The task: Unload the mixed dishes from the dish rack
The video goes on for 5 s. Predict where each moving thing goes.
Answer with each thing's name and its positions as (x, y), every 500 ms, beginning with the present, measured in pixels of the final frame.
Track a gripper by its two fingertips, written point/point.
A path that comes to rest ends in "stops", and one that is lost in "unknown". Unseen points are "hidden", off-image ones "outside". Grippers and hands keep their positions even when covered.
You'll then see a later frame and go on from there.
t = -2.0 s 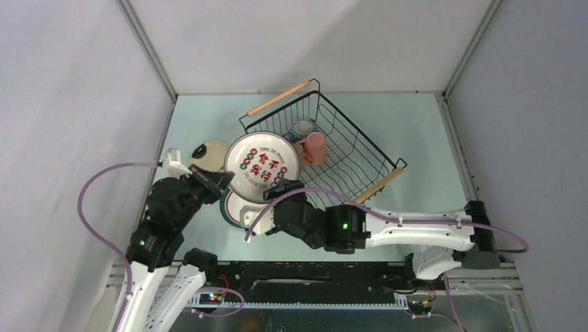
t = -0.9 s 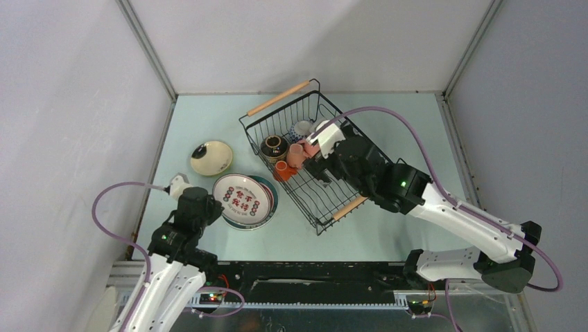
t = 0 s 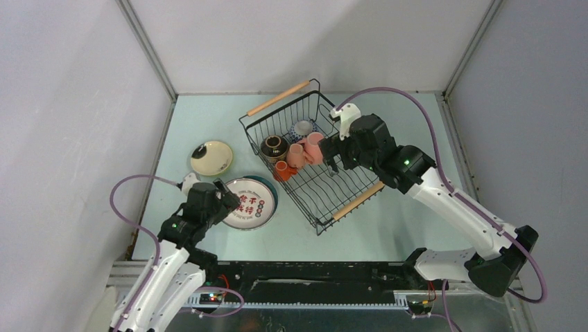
large pink mug: (314, 148) (314, 148) (314, 148) (314, 148) (314, 149) (317, 150) (323, 155) (319, 154) (306, 148) (288, 151) (274, 155)
robot's left gripper: (217, 214)/(237, 198) (220, 212)/(242, 199) (212, 195)/(236, 183) (204, 186)/(231, 180) (204, 186)/(232, 181) (204, 185)/(232, 180) (211, 183)/(237, 179) (230, 175)/(251, 172) (247, 159)/(261, 158) (260, 152)/(268, 152) (269, 152)/(270, 152)
robot's right gripper: (325, 160)/(350, 144) (323, 157)/(348, 145) (318, 146)/(341, 138) (309, 146)/(325, 131) (309, 149)/(322, 135) (313, 149)/(323, 137) (321, 149)/(333, 139) (320, 145)/(334, 140) (310, 137)/(321, 137) (293, 140)/(299, 142) (279, 144)/(283, 148)

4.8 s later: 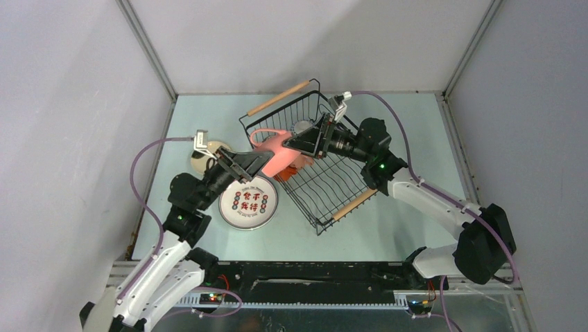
large pink mug: (277, 153) (268, 158) (241, 162) (210, 176) (199, 192) (199, 197) stops
robot's left gripper: (268, 152)/(272, 152) (264, 154)/(264, 154) (251, 157)/(251, 157) (220, 166)/(221, 166) (204, 184)/(205, 184) (209, 191)/(209, 191) (202, 193)/(217, 185) (195, 180)/(219, 168) (201, 173)/(228, 164) (199, 177)/(226, 169) (205, 177)/(231, 170)
robot's right gripper: (283, 143)/(287, 146) (276, 146)/(279, 150) (293, 137)/(302, 142) (329, 137)/(347, 137) (349, 147)/(375, 143) (356, 148)/(383, 143) (356, 147)/(384, 140) (341, 151)/(366, 136) (325, 152)/(344, 132) (317, 153)/(331, 133) (307, 148)/(317, 129)

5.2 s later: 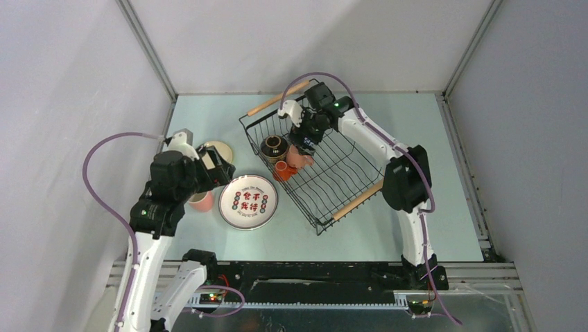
small pink patterned mug: (298, 156) (298, 157) (299, 158) (307, 159) (309, 150) (302, 146) (289, 147) (284, 151) (281, 155) (285, 163) (259, 165)
robot's left gripper: (208, 174)/(233, 167) (213, 171)/(238, 164) (219, 172)/(242, 166) (225, 172)/(247, 167) (238, 168)/(257, 165) (254, 156)/(269, 156) (267, 153)/(276, 153) (270, 150)/(271, 151) (273, 151)/(273, 151) (277, 157)/(277, 157) (257, 161)/(258, 161)
robot's right gripper: (300, 154)/(307, 134) (294, 162)/(298, 145) (297, 161)/(300, 149) (305, 160)/(312, 149) (309, 151)/(319, 142) (302, 141)/(313, 137) (290, 145)/(298, 142) (287, 149)/(292, 147) (286, 155)/(289, 152) (291, 162)/(296, 157) (316, 153)/(329, 146)

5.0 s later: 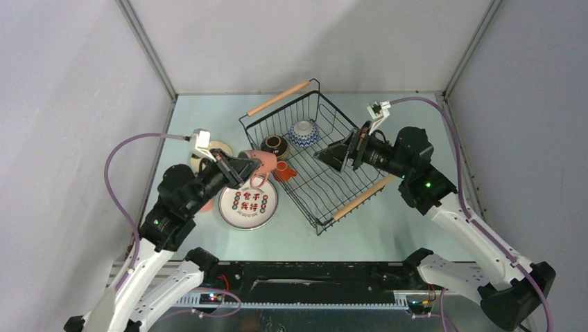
small pink patterned mug: (258, 165) (198, 176) (172, 204) (174, 222) (177, 221) stops
small orange cup: (284, 171) (284, 171) (284, 171) (284, 171) (284, 171) (284, 171) (284, 171) (284, 171) (284, 171) (286, 172) (294, 161)
robot's left gripper: (259, 159)/(259, 159) (215, 164)/(215, 164) (176, 189)/(176, 189) (177, 212)/(177, 212) (179, 212)/(181, 210) (174, 215)/(186, 201) (173, 198)/(191, 181) (178, 190)/(202, 174) (193, 191)/(216, 178) (203, 195)/(225, 182) (220, 186)/(239, 176)
robot's right gripper: (315, 153)/(328, 146) (323, 157)/(342, 146) (325, 163)/(346, 150) (328, 167)/(349, 152) (330, 166)/(351, 152) (324, 158)/(345, 142) (303, 155)/(319, 137) (290, 164)/(303, 147) (281, 178)/(291, 162) (283, 174)/(288, 165) (296, 151)/(299, 148)

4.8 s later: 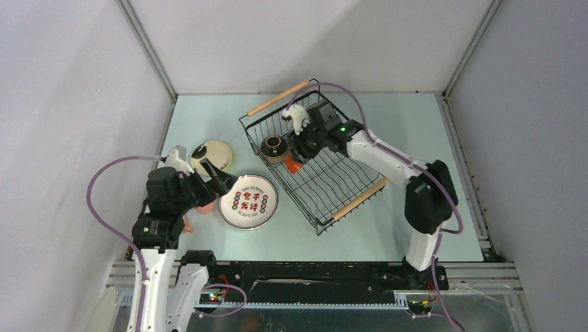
small orange cup: (294, 161) (295, 161) (296, 161) (296, 161) (303, 168) (307, 173) (305, 172) (304, 167) (292, 175) (281, 186) (276, 189)
robot's left gripper: (215, 188)/(235, 177) (239, 175)/(257, 169) (240, 179)/(259, 172) (238, 183)/(258, 175) (239, 183)/(259, 176) (239, 182)/(260, 176) (240, 182)/(261, 176) (239, 184)/(260, 179) (245, 183)/(265, 180) (257, 189)/(274, 188) (271, 188)/(272, 188)
robot's right gripper: (292, 159)/(299, 151) (302, 147)/(306, 144) (301, 153)/(318, 149) (291, 143)/(310, 143) (301, 160)/(314, 160) (310, 166)/(313, 166) (308, 165)/(309, 165) (310, 156)/(311, 156) (292, 171)/(293, 170) (283, 176)/(285, 175) (280, 179)/(281, 178)

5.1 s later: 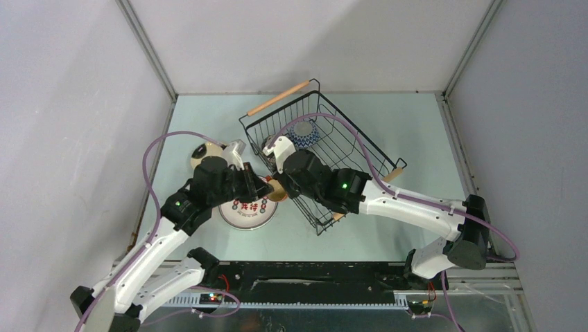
small orange cup: (276, 189) (267, 192) (270, 207) (278, 221) (277, 224) stops
robot's left gripper: (271, 188)/(272, 188) (262, 189)/(262, 189) (264, 207)/(264, 207) (273, 220)/(273, 220) (271, 223)/(271, 224) (255, 206)/(272, 211) (224, 182)/(253, 183) (218, 168)/(247, 168) (217, 164)/(247, 163) (211, 161)/(240, 158) (208, 163)/(237, 159)
robot's right gripper: (280, 179)/(281, 178) (270, 184)/(285, 170) (288, 176)/(313, 160) (313, 164)/(342, 153) (320, 163)/(349, 153) (325, 160)/(354, 152) (332, 156)/(360, 148) (342, 144)/(370, 141) (340, 135)/(365, 140) (327, 124)/(347, 134) (295, 111)/(313, 123)

